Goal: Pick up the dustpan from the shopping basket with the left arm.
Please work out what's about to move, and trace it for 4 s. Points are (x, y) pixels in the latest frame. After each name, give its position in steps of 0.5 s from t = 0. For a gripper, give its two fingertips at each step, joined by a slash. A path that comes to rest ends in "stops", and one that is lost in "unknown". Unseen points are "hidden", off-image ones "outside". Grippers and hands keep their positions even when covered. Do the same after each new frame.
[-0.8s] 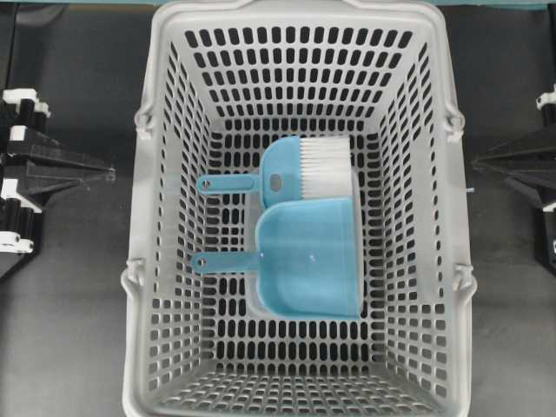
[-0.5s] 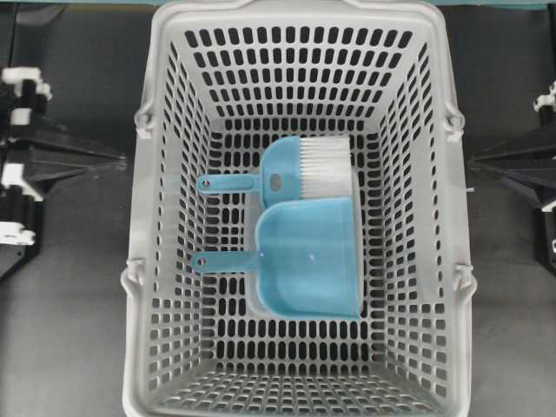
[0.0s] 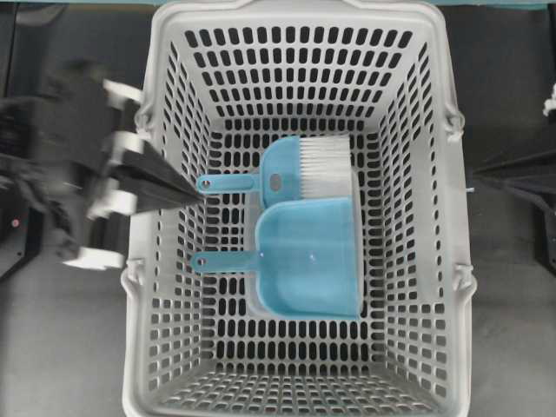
blue plastic dustpan: (295, 259) (295, 259) (295, 259) (295, 260) (302, 242) (297, 217) (297, 210) (300, 209) (301, 208)
robot's left gripper: (205, 201)/(204, 208) (240, 207)/(237, 246) (252, 231)/(246, 295) (248, 248)/(245, 291) (253, 248)/(252, 274) (241, 214)/(239, 243) (240, 212)/(238, 242) (247, 209)/(245, 239) (247, 208)/(245, 239)
robot's right gripper: (488, 190)/(486, 176) (501, 225)/(492, 150) (504, 227)/(493, 152) (501, 230)/(491, 156) (505, 231)/(494, 159) (507, 230)/(496, 158) (510, 229)/(498, 157) stops

